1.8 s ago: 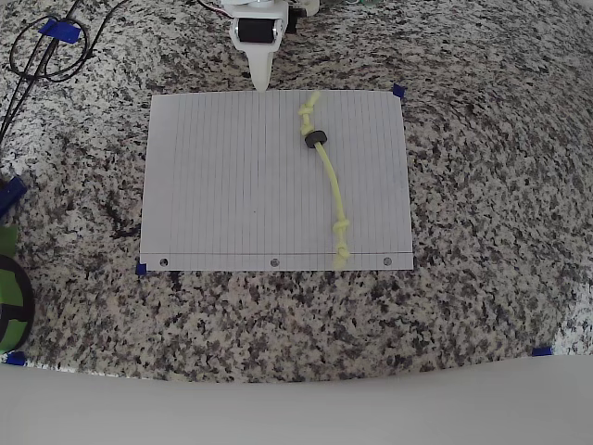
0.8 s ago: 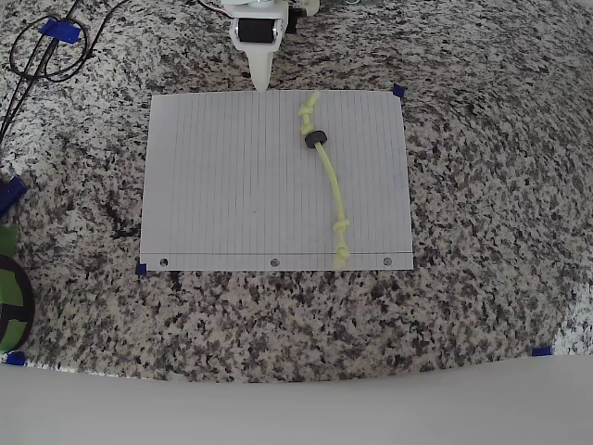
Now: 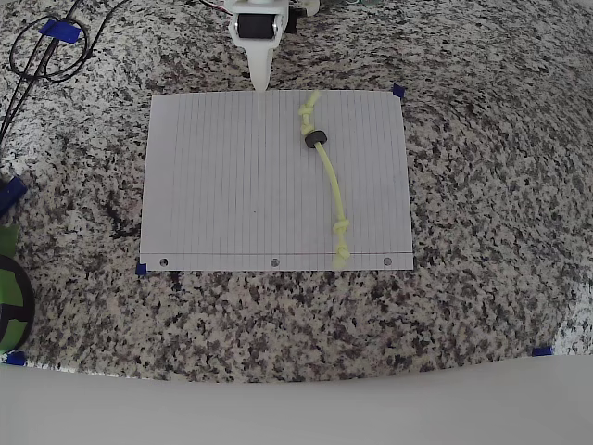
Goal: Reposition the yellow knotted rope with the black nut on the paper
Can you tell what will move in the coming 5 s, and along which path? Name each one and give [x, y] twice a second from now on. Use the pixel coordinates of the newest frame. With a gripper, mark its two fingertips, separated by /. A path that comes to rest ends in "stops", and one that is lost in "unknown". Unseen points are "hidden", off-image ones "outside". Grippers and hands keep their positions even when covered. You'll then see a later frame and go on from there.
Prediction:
yellow knotted rope: [329, 179] [329, 179] [329, 179] [329, 179] [329, 179] [329, 179] [326, 182] [322, 188] [292, 183] [244, 171] [197, 160]
black nut: [316, 139] [316, 139] [316, 139] [316, 139] [316, 139] [316, 139] [310, 143] [299, 149] [271, 156] [232, 162] [193, 169]
white robot gripper: [260, 89]/[261, 91] [261, 90]/[263, 92] [282, 108]/[291, 110] [292, 106]/[313, 111] [296, 96]/[321, 102] [296, 107]/[320, 112] [292, 114]/[312, 118] [287, 118]/[300, 123] [270, 115]/[278, 120] [245, 109]/[249, 114] [221, 102]/[221, 107]

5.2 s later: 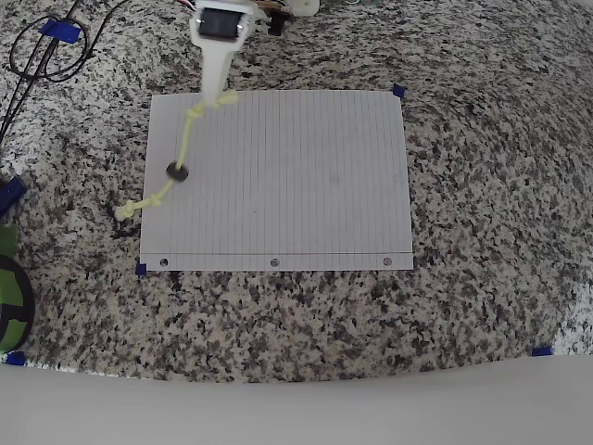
yellow knotted rope: [178, 155] [179, 137] [180, 119] [213, 123] [238, 130] [245, 133] [255, 134] [271, 140] [277, 142] stops
black nut: [177, 172] [174, 158] [172, 144] [190, 146] [205, 149] [208, 150] [213, 147] [225, 148] [230, 148] stops
white robot gripper: [211, 99]/[209, 105] [210, 93]/[209, 98] [210, 87]/[208, 92] [246, 89]/[251, 94] [285, 94]/[292, 100] [300, 101]/[303, 107] [316, 104]/[317, 111] [337, 109]/[332, 118] [324, 114]/[313, 125] [267, 115]/[247, 128] [218, 115]/[196, 129]

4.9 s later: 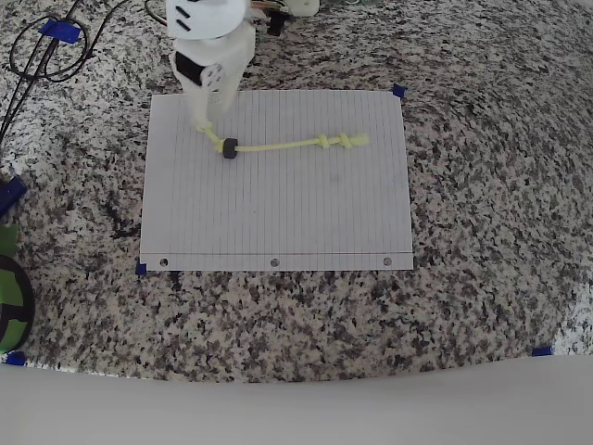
white robot gripper: [222, 115]/[199, 129] [202, 113]/[182, 128] [214, 122]/[194, 139] [216, 125]/[196, 142] [210, 125]/[191, 142] [210, 126]/[193, 141] [212, 127]/[198, 140] [213, 127]/[194, 146] [215, 127]/[192, 149] [215, 127]/[195, 146] [213, 125]/[192, 144]

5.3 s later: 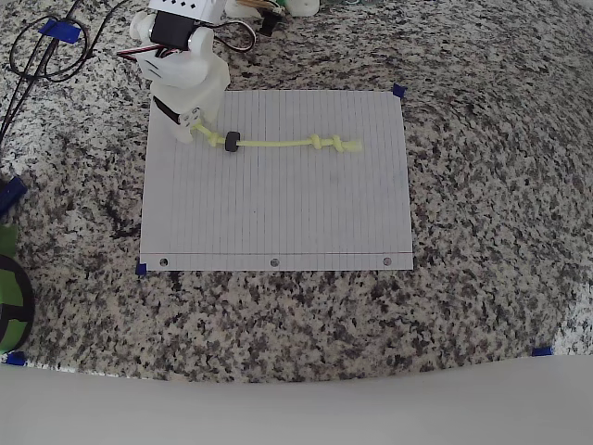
yellow knotted rope: [272, 140] [272, 139] [271, 141] [221, 142] [130, 128] [105, 120] [142, 123] [178, 126] [207, 125] [232, 122] [253, 119]
black nut: [232, 142] [232, 142] [232, 139] [219, 148] [150, 146] [117, 144] [138, 145] [159, 147] [178, 145] [196, 140] [219, 134]
white robot gripper: [209, 122]/[185, 142] [208, 121]/[189, 138] [206, 118]/[193, 129] [158, 120]/[148, 129] [87, 105]/[80, 116] [85, 100]/[85, 106] [140, 110]/[148, 108] [194, 120]/[210, 109] [241, 122]/[258, 108] [284, 118]/[296, 105] [309, 115]/[322, 98]

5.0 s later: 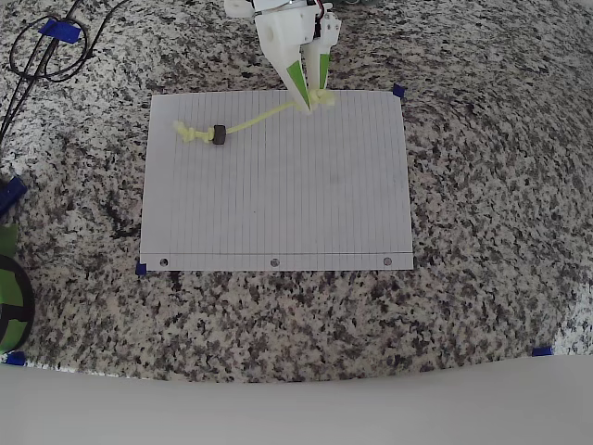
yellow knotted rope: [253, 119] [257, 130] [261, 139] stops
white robot gripper: [309, 115]/[322, 98] [310, 115]/[338, 104] [304, 119]/[329, 112] [290, 120]/[298, 117] [285, 108]/[290, 108] [280, 96]/[282, 98] [272, 89]/[274, 91] stops

